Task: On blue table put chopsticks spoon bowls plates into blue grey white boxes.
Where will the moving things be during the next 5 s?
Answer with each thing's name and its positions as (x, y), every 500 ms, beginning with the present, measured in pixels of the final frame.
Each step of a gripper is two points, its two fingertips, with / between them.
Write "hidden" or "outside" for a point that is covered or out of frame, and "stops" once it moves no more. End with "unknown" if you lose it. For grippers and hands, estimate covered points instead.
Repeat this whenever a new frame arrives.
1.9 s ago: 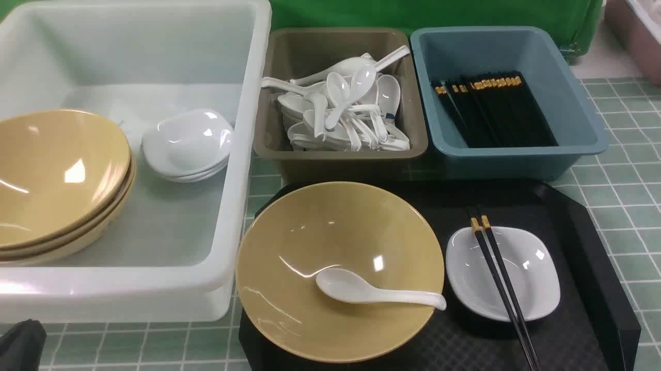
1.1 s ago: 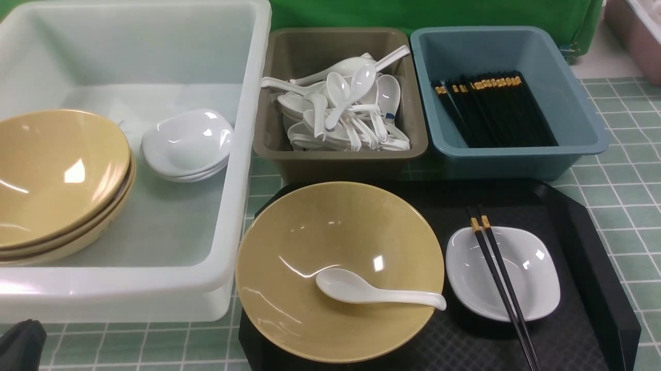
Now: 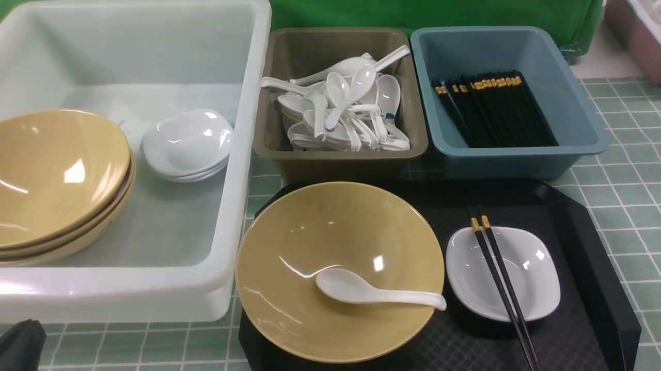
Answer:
black chopsticks with gold bands: (505, 290) (505, 290) (505, 290) (505, 290) (505, 290) (505, 290) (505, 290) (505, 290) (506, 289) (518, 247) (514, 105)
robot's left gripper: (33, 333)/(33, 333) (61, 307)/(61, 307) (78, 306)/(78, 306) (32, 231)/(32, 231) (106, 200)/(106, 200) (286, 253)/(286, 254) (311, 285)/(311, 286) (309, 289)/(309, 289) (309, 289)/(309, 289) (311, 284)/(311, 284) (351, 83)/(351, 83)
robot's right gripper: outside outside outside outside outside (563, 245)/(567, 243) (508, 279)/(540, 266) (485, 284)/(520, 269) (490, 285)/(508, 278) (491, 235)/(504, 230) (497, 30)/(511, 27)

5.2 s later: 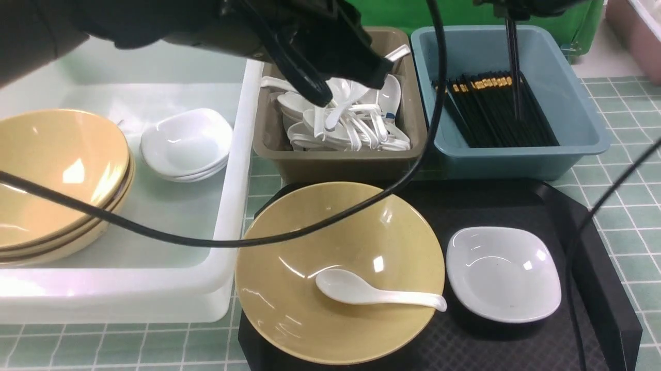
black chopsticks with gold bands: (512, 47) (492, 74) hidden hidden hidden hidden hidden (487, 111) stops
white soup spoon: (374, 290) (374, 290) (374, 290) (374, 290) (374, 290) (374, 290) (356, 270) (340, 73) (354, 51) (359, 90) (359, 90)
robot's left gripper: (360, 44)/(360, 44) (346, 80)/(346, 81) (252, 98)/(253, 98) (153, 259)/(154, 260) (161, 280)/(161, 280) (170, 263)/(170, 264) (185, 225)/(185, 225) (254, 204)/(254, 204) (270, 224)/(270, 224) (246, 130)/(246, 130) (303, 166)/(305, 168)
robot's right gripper: (497, 9)/(511, 7) (480, 76)/(493, 75) (490, 72)/(519, 64) (359, 135)/(382, 112) (379, 297)/(391, 264) (390, 318)/(398, 286) (379, 293)/(383, 280) (361, 71)/(371, 61) (363, 75)/(379, 66) (401, 42)/(442, 17) (478, 130)/(519, 99)

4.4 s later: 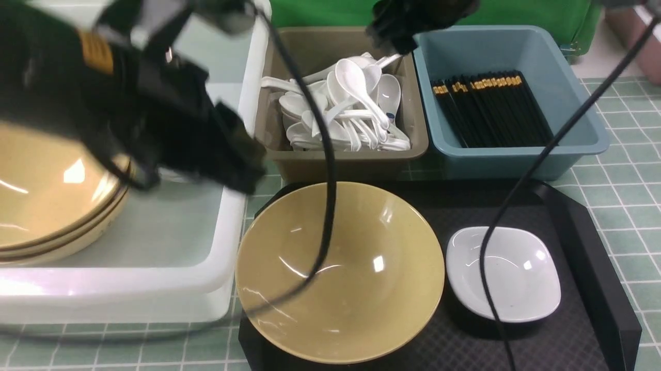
large yellow bowl: (340, 272) (340, 272) (340, 272) (340, 265) (344, 232) (347, 198) (294, 159) (55, 113) (39, 137) (35, 152) (38, 161)
robot's left gripper: (251, 154)/(251, 155) (296, 165)/(297, 166) (306, 175)/(322, 192) (306, 178)/(321, 198) (303, 223)/(314, 235) (337, 218)/(337, 218) (215, 78)/(216, 78) outside outside outside outside
robot's right gripper: (387, 47)/(427, 23) (453, 93)/(494, 64) (526, 225)/(564, 190) (523, 221)/(560, 186) (517, 214)/(554, 178) (518, 175)/(524, 169) (368, 143)/(370, 138) (229, 209)/(230, 204) (229, 206)/(230, 200) (229, 205)/(230, 199) (246, 214)/(247, 208)

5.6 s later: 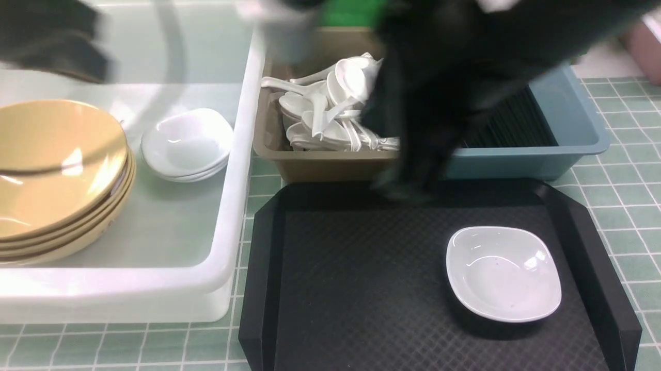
small white dish: (503, 274) (503, 274) (503, 274) (504, 275) (467, 224) (347, 66) (165, 53) (166, 100) (179, 131) (183, 137) (189, 140)
robot's left gripper: (109, 71)/(111, 71) (414, 184)/(414, 184) (458, 230)/(470, 241) (456, 232)/(482, 251) (475, 234)/(479, 237) (321, 25)/(321, 25) (87, 32)/(88, 32) (141, 83)/(142, 83) (142, 99)/(158, 103) (96, 7)/(130, 16) outside
robot's right gripper: (372, 123)/(374, 117) (654, 221)/(658, 216) outside outside outside (544, 182)/(547, 177) (280, 190)/(282, 183) (285, 219)/(288, 212) (292, 216)/(295, 207) (303, 221)/(306, 212) (374, 187)/(378, 175)

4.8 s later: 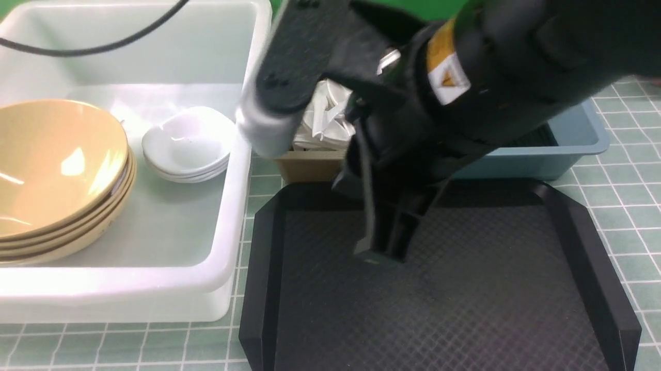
robot's left gripper: outside (42, 124)/(42, 124) (40, 294)/(40, 294) (33, 310)/(33, 310) (35, 312)/(35, 312) (35, 312)/(35, 312) (35, 312)/(35, 312) (35, 312)/(35, 312) (35, 312)/(35, 312) (35, 312)/(35, 312) (40, 306)/(40, 306)
robot's right gripper: (344, 190)/(348, 180) (450, 233)/(453, 219) (527, 241)/(532, 224) (593, 216)/(601, 195) (593, 217)/(602, 193) (605, 218)/(607, 214) outside outside outside stops

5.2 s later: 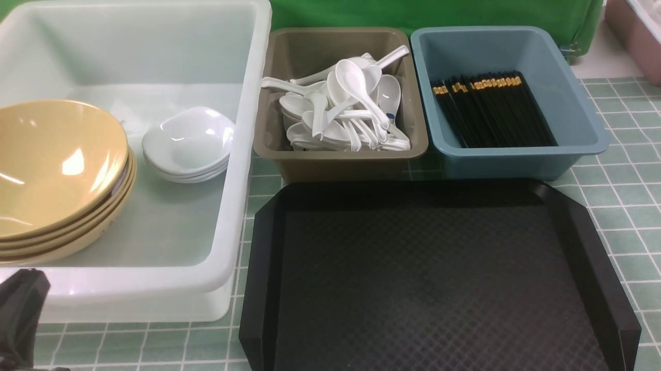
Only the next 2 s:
robot's left gripper: (37, 281)/(37, 281) (15, 316)/(15, 316) (27, 333)/(28, 333) stops

